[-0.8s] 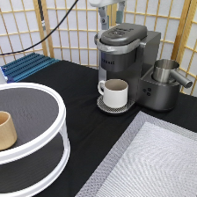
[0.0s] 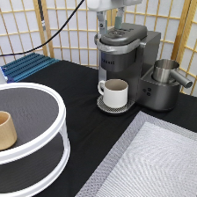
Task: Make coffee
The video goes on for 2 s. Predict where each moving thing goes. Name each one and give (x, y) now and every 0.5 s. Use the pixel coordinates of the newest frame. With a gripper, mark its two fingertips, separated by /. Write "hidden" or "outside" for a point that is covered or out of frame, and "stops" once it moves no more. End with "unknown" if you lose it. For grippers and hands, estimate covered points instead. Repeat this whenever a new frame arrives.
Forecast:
robot gripper: (104, 34)/(117, 29) (104, 37)/(117, 31) (104, 39)/(117, 34) (99, 27)/(114, 22) (87, 28)/(105, 21)

